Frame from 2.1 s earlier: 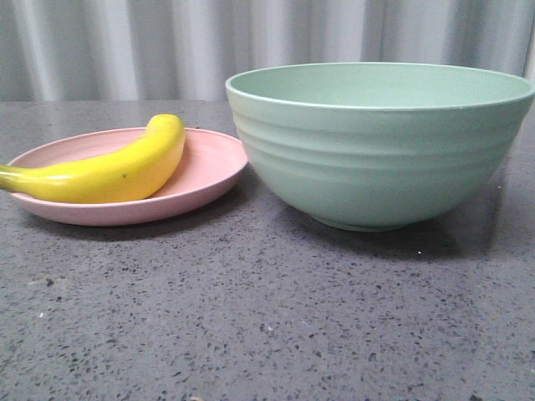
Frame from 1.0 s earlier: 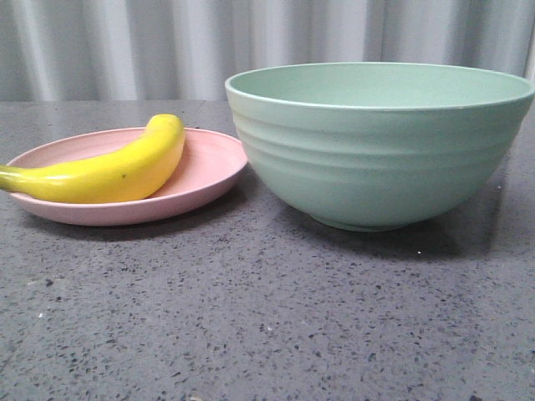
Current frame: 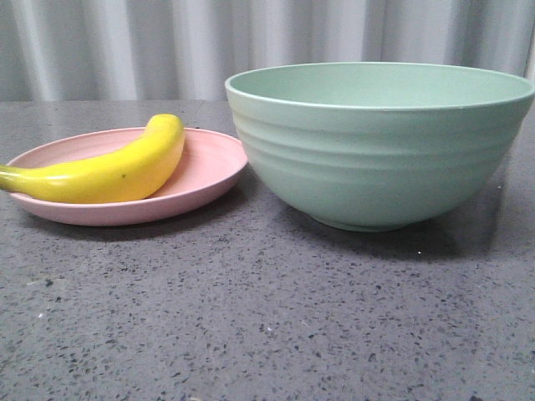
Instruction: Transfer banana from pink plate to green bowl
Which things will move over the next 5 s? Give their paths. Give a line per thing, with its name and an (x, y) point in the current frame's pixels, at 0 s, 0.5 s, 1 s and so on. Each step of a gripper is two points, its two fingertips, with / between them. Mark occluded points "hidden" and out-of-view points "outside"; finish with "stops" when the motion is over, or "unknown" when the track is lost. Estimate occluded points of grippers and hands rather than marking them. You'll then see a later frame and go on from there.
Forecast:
yellow banana: (114, 171) (114, 171) (114, 171) (114, 171) (114, 171) (114, 171) (114, 171) (118, 152) (128, 102) (138, 53) (210, 27)
left gripper: outside outside outside outside outside outside (104, 105)/(49, 103) (167, 141)/(119, 132) (176, 99)/(133, 90) (185, 58)/(148, 47) (267, 29)/(230, 18)

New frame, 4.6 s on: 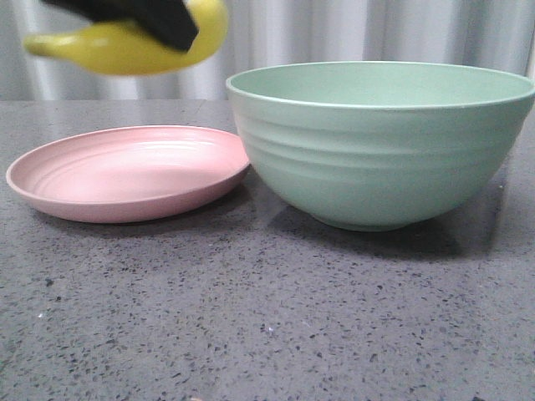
yellow banana: (140, 43) (228, 23) (270, 15) (275, 20) (300, 38) (341, 63) (379, 87) (407, 105) (425, 115) stops
left gripper: (186, 50)/(150, 38) (287, 24)/(250, 13) (338, 11)/(298, 2) (347, 7)/(309, 1) outside outside outside outside outside outside outside
right gripper: outside (456, 34)/(453, 14) (417, 35)/(417, 16) (385, 28)/(383, 8) (394, 25)/(388, 2) (416, 27)/(407, 2) (437, 27)/(427, 1) (454, 17)/(449, 1) (464, 11)/(463, 0) outside outside

